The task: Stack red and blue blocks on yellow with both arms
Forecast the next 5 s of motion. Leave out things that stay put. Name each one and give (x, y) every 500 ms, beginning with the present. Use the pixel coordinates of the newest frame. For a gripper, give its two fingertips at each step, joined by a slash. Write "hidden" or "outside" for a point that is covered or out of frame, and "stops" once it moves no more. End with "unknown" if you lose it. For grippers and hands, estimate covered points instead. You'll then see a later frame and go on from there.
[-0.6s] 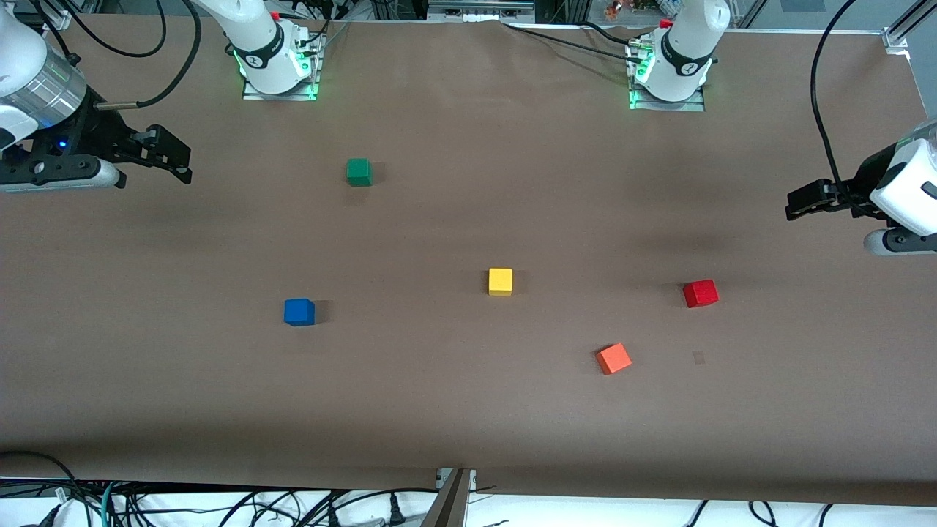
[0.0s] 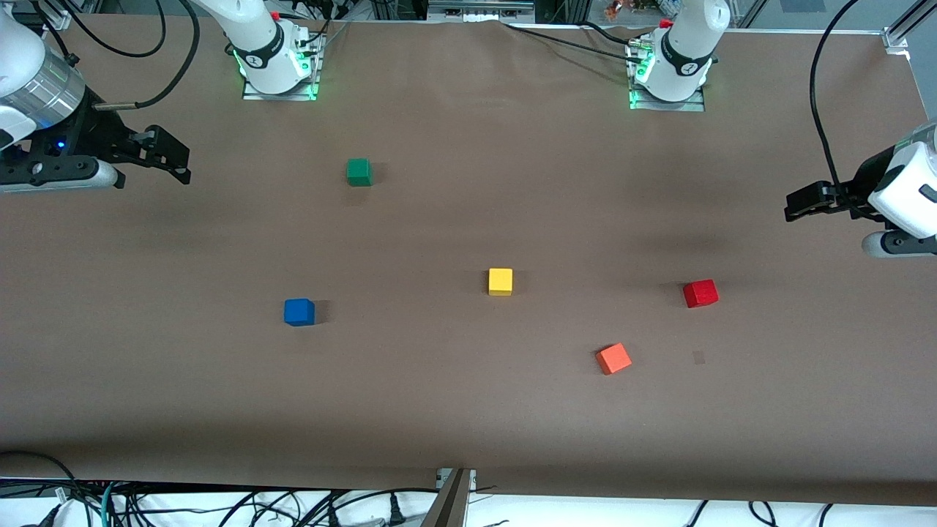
red block: (701, 293) (701, 293) (701, 293) (700, 294) (699, 295) (694, 301) (615, 303) (535, 286) hidden hidden hidden
robot's left gripper: (788, 215)/(848, 212) (768, 244)/(822, 242) (737, 289)/(784, 286) (706, 300)/(746, 295) (685, 297)/(719, 291) (687, 299)/(709, 295) (616, 311)/(641, 310) (507, 283)/(532, 284) (487, 271)/(510, 272) (489, 273)/(512, 274) (489, 280)/(527, 281)
robot's right gripper: (126, 184)/(186, 180) (126, 184)/(185, 180) (125, 184)/(185, 180) (125, 184)/(185, 180) (135, 194)/(193, 191) (149, 215)/(205, 212) (181, 246)/(232, 241) (231, 291)/(276, 285) (268, 314)/(306, 310) (277, 315)/(308, 311) (283, 315)/(305, 313)

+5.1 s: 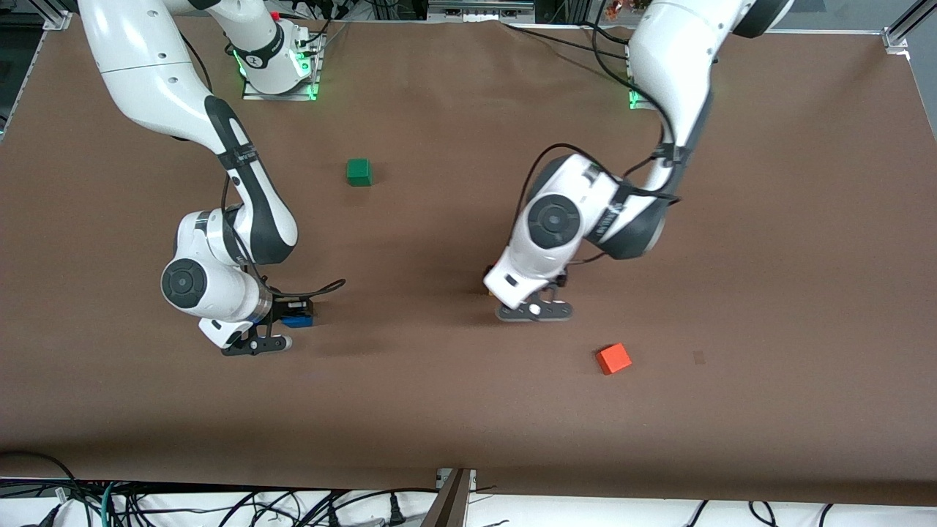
blue block: (297, 313) (351, 293) (416, 263) (483, 234) hidden (502, 268) stops
robot's left gripper: (498, 286)/(541, 285) (634, 328)/(682, 313) (753, 291)/(808, 279) (791, 234)/(847, 224) (781, 235)/(836, 226) (781, 236)/(836, 227) (783, 236)/(838, 227) (788, 237)/(843, 226) (790, 236)/(844, 226) (792, 237)/(846, 225) (811, 238)/(865, 225)
robot's right gripper: (284, 316)/(306, 313) (317, 300)/(341, 299) (408, 261)/(434, 262) (476, 234)/(501, 236) (485, 253)/(510, 254) (490, 261)/(515, 260) (490, 268)/(514, 267) (490, 268)/(515, 267) (487, 268)/(517, 267) (479, 267)/(513, 267) (421, 260)/(470, 262)

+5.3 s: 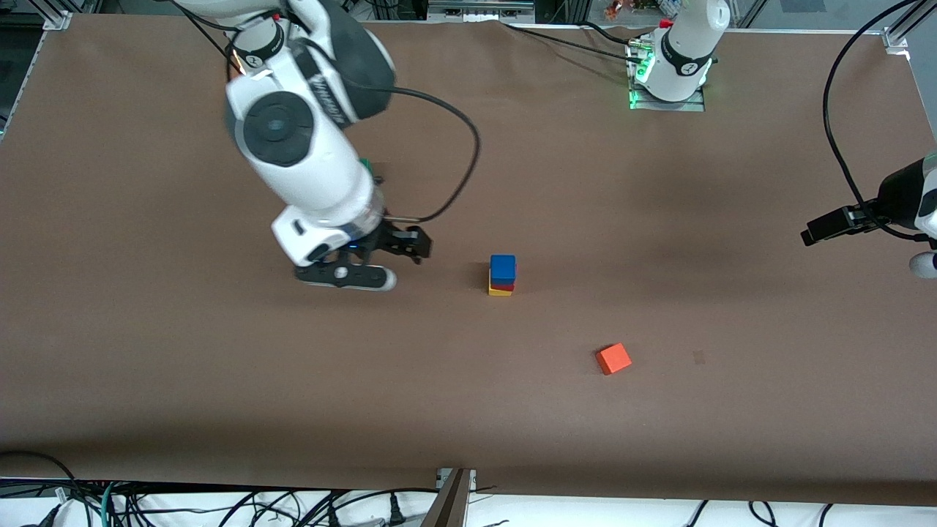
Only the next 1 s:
robot's right gripper: (363, 254)/(415, 259) (275, 225)/(328, 226) (205, 184)/(257, 186)

